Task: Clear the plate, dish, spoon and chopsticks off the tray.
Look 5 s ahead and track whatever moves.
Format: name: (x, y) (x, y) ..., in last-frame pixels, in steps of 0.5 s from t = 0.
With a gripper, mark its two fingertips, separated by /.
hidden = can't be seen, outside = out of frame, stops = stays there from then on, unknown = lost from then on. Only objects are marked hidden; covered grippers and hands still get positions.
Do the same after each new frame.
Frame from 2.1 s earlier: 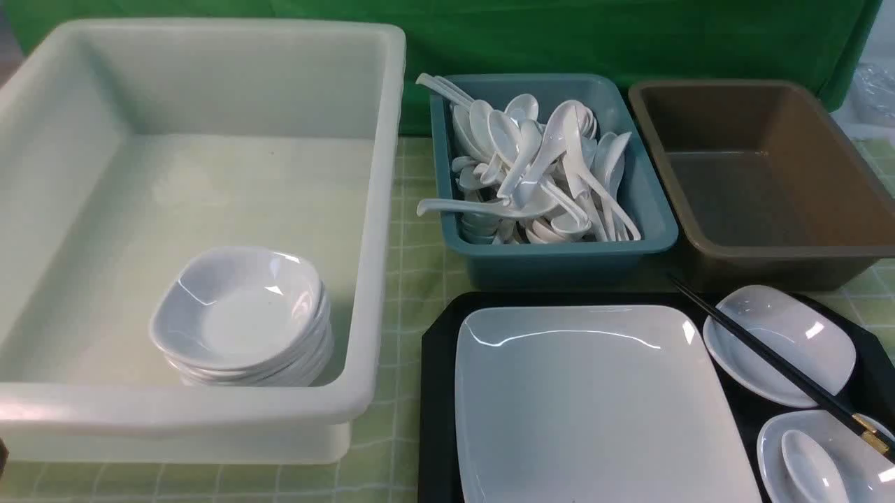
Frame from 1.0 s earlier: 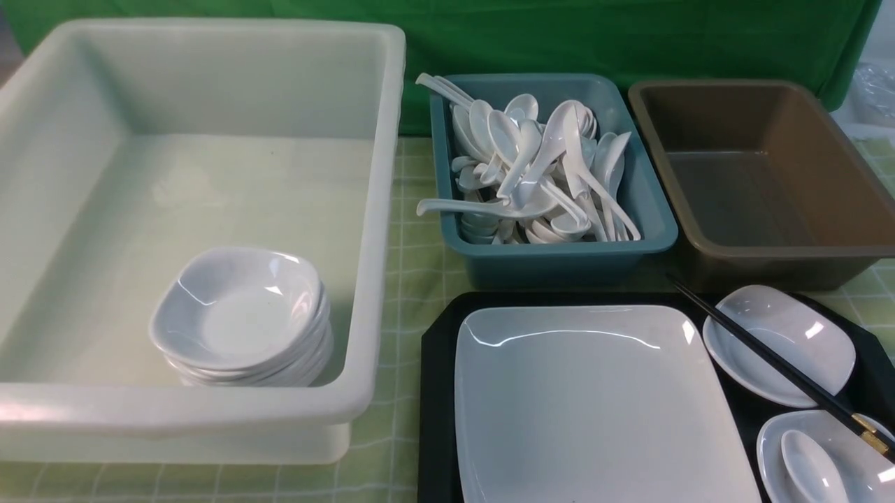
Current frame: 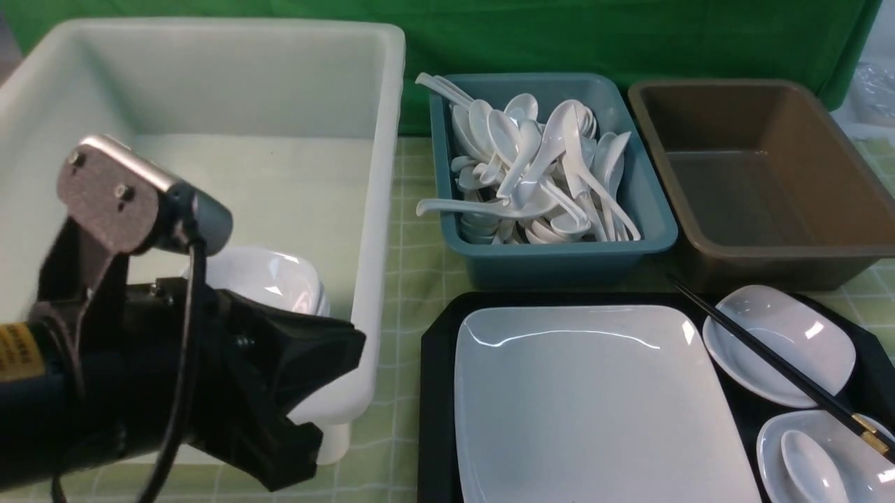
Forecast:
pair of black chopsticks: (786, 366) (786, 366) (786, 366) (786, 366) (788, 366) (781, 322) (779, 154) (777, 127) (751, 172) (730, 208) (730, 208)
white soup spoon: (821, 482) (821, 482) (821, 482) (821, 482) (821, 482) (821, 482) (821, 482) (821, 482) (821, 482) (819, 474) (810, 432)
robot's left gripper: (341, 343)/(344, 345) (353, 328)/(356, 331) (325, 344)/(328, 347) (241, 355)/(243, 359) (237, 353)/(240, 357) (211, 261)/(215, 265) (192, 203)/(196, 207) (195, 209)/(198, 212) (210, 258)/(213, 262) (214, 276)/(217, 280) (217, 289)/(220, 293)
robot's right gripper: outside outside (832, 355)/(856, 343) (772, 363)/(807, 351) (771, 372)/(789, 364) (773, 373)/(780, 363) (793, 68)/(807, 69) (763, 124)/(801, 127) (821, 381)/(860, 370) outside/(882, 500) outside

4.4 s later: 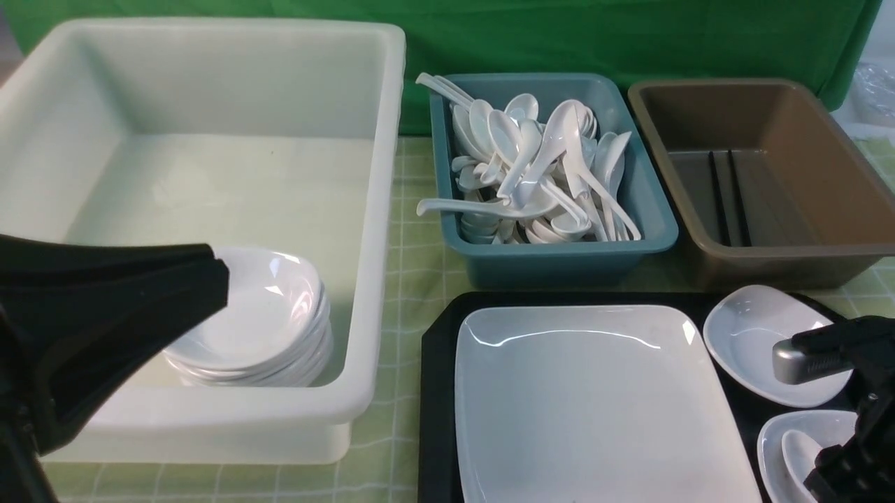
white soup spoon: (821, 482) (812, 441) (803, 399) (713, 202) (595, 123) (554, 151) (554, 151) (554, 151) (554, 151) (554, 151) hidden
small white dish: (835, 467) (834, 467) (833, 468) (832, 468) (832, 468) (832, 468) (841, 471) (856, 476) (696, 272) (296, 229) (229, 290)
robot's left gripper: (214, 274)/(217, 277) (217, 287)/(220, 291) (217, 289)/(220, 293) (189, 199)/(193, 202) (186, 191)/(190, 195) (200, 234)/(204, 238) (205, 249)/(208, 253) (206, 253)/(209, 257) (163, 257)/(167, 260) outside outside
robot's right gripper: outside outside (824, 489)/(856, 479) (671, 132)/(699, 135) (612, 118)/(651, 120) (785, 393)/(822, 375) outside outside (755, 308)/(762, 303) (214, 268)/(219, 259) (238, 328)/(277, 262)

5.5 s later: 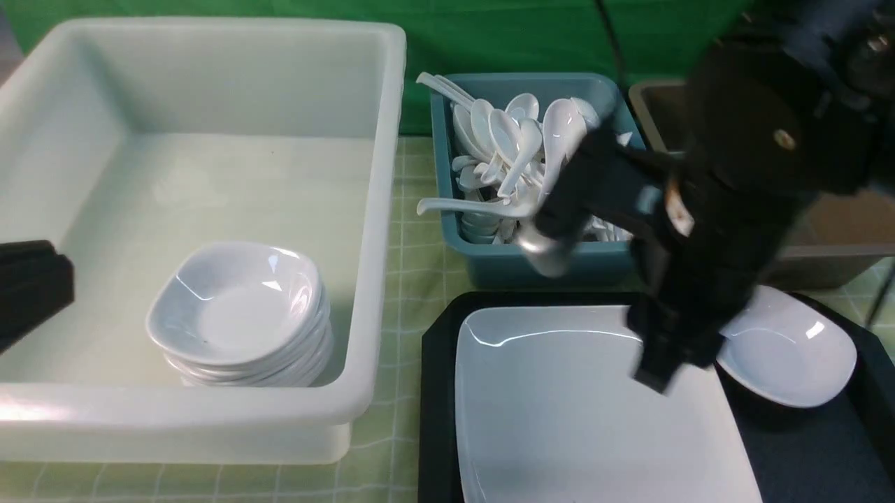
small white dish: (779, 345) (779, 345) (797, 349) (465, 269) (261, 232) (248, 261) (236, 289) stops
robot's left gripper: (48, 268)/(51, 271) (94, 249)/(97, 252) (94, 249)/(97, 252) (79, 249)/(82, 253) outside outside (298, 471)/(299, 475) outside (509, 501)/outside outside outside
robot's right gripper: (641, 348)/(664, 304) (753, 394)/(786, 354) (762, 402)/(775, 383) (582, 253)/(587, 247) (203, 305)/(209, 293) (274, 349)/(314, 281) (653, 391)/(662, 378) outside outside stops

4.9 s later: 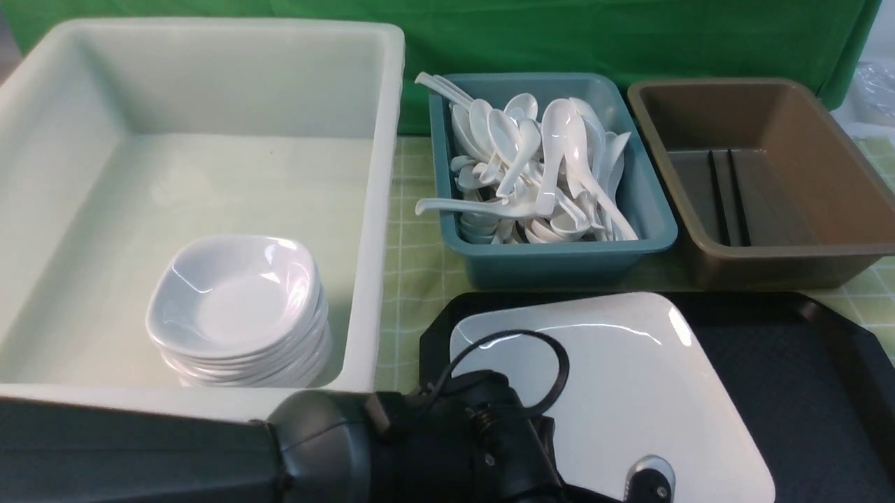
white square plate: (604, 408) (615, 450) (657, 416) (489, 14) (147, 133) (161, 162) (176, 190) stops
robot's left gripper: outside outside (584, 498)/outside (441, 111)/(443, 117) (193, 129)/(196, 133) (212, 163)/(216, 169) (213, 150)/(255, 190) outside (103, 209)/(104, 210) (160, 352)/(161, 353) (179, 422)/(180, 423)
robot's right gripper: outside outside outside outside outside (880, 275)/(884, 272) (866, 303)/(870, 299) (864, 307)/(871, 299) (863, 308)/(873, 298) outside outside

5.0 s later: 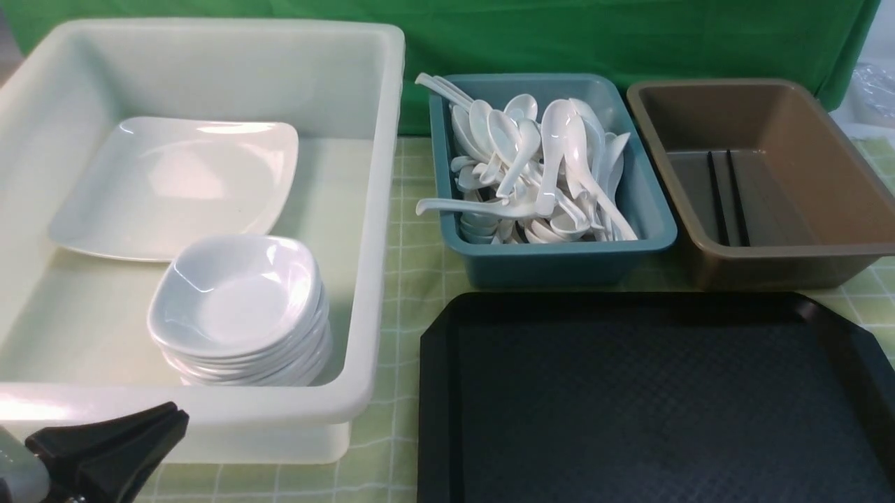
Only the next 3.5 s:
robot's left gripper: (179, 422)/(180, 423) (175, 420)/(177, 421) (175, 420)/(177, 421) (146, 395)/(148, 396) outside (6, 446)/(10, 446) stops

